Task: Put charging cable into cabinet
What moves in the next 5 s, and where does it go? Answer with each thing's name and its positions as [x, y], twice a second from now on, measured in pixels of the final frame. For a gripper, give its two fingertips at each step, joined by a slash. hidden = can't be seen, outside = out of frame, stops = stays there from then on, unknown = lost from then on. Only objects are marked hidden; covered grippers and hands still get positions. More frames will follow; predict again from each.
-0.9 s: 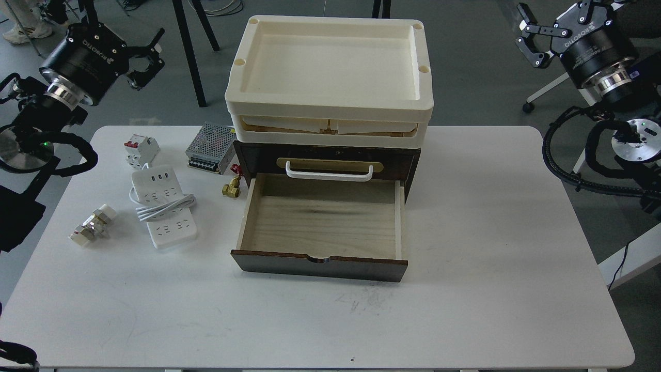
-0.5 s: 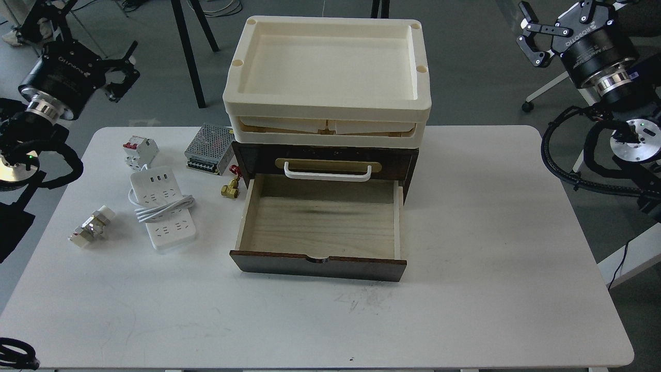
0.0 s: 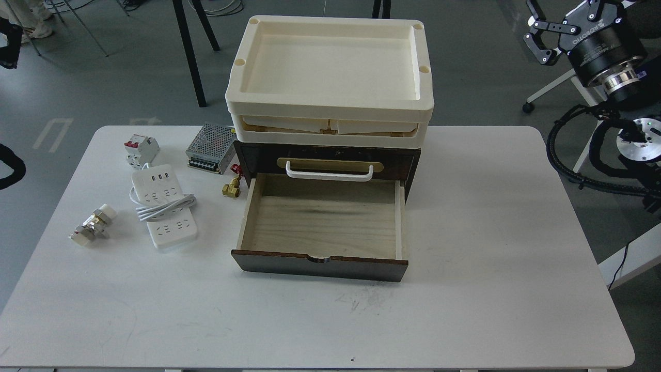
white power strip with coiled cable: [164, 207] [164, 207] [164, 207] [164, 207] [164, 207] [164, 209] [163, 211] [204, 181] [260, 190] [295, 208] [320, 218]
robot's left gripper: outside/[10, 6] outside/[122, 33] [167, 196]/[135, 170] [185, 208]/[156, 185] [187, 202]/[164, 184] [182, 216]/[170, 206] [168, 206]/[167, 206] [185, 158]/[185, 158] [286, 170]/[285, 171] [285, 191]/[284, 191] [288, 184]/[285, 190]
robot's right gripper: outside outside/[562, 17] outside/[572, 38] [631, 4]/[572, 44] [630, 9]/[572, 48] [630, 17]/[573, 55] [628, 25]/[572, 62] [638, 24]/[580, 61] [648, 24]/[590, 62] [653, 26]/[593, 63] [653, 28]/[594, 65]

